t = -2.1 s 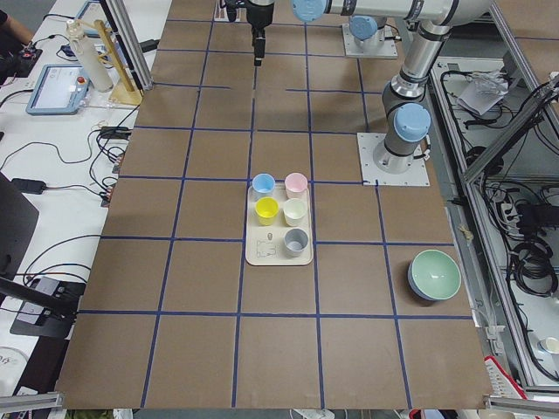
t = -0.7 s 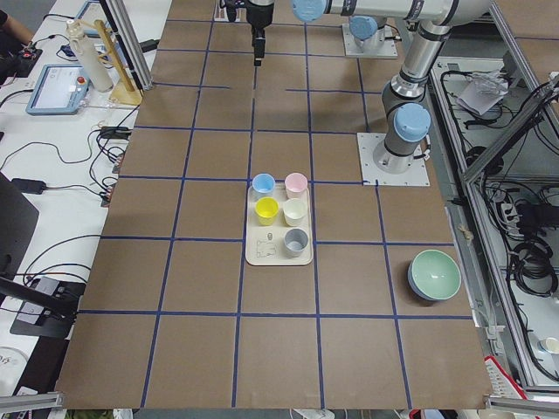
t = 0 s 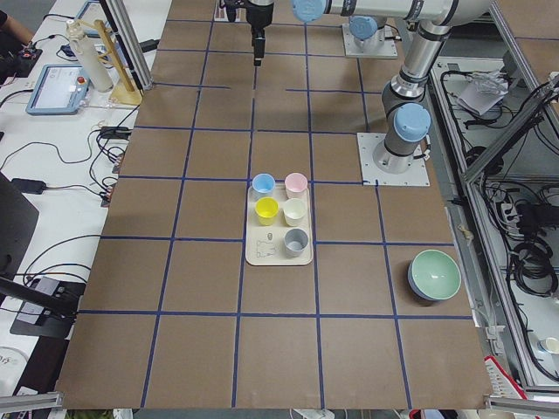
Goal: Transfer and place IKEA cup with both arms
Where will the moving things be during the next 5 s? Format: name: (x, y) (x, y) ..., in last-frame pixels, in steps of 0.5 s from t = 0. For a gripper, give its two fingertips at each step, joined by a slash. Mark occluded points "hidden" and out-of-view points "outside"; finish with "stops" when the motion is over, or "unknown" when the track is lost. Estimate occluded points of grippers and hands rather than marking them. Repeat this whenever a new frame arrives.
robot's left gripper: (257, 65)/(255, 48) (256, 66)/(255, 48) (255, 63)/(254, 41) (255, 60)/(253, 35) (253, 52)/(250, 24) (248, 35)/(244, 5) (244, 20)/outside (244, 13)/outside (248, 3)/outside outside outside
robot's right gripper: outside outside outside outside outside outside (262, 1)/(261, 3) outside outside outside outside

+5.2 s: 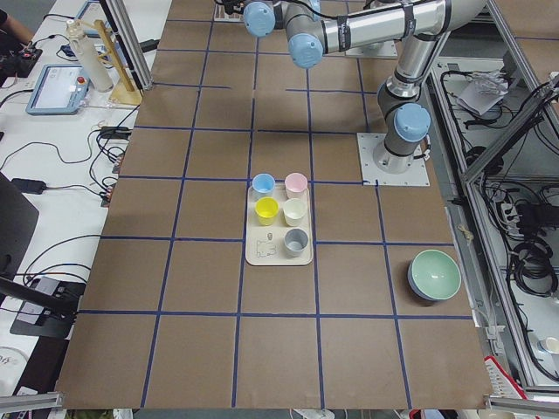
light blue plastic cup: hidden hidden hidden hidden hidden hidden (252, 53) (252, 113) (254, 175) (259, 219) (262, 235)
robot's left gripper: outside outside outside outside outside outside (249, 42)/(249, 41) (251, 108)/(251, 107) (256, 167)/(256, 166) (259, 211)/(259, 210) (264, 227)/(264, 226)

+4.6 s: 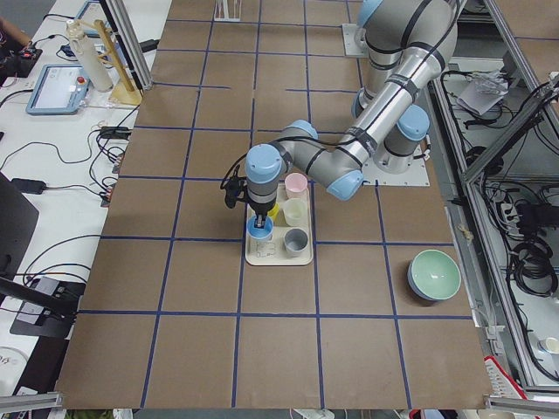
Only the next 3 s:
light blue plastic cup: (260, 230) (263, 237) (265, 241) stops
robot's left gripper: (262, 218)/(262, 217) (264, 229)/(265, 226) (264, 232)/(267, 211) (265, 187)/(268, 163) (267, 126)/(267, 106) (270, 86)/(268, 69) (266, 70)/(265, 53)

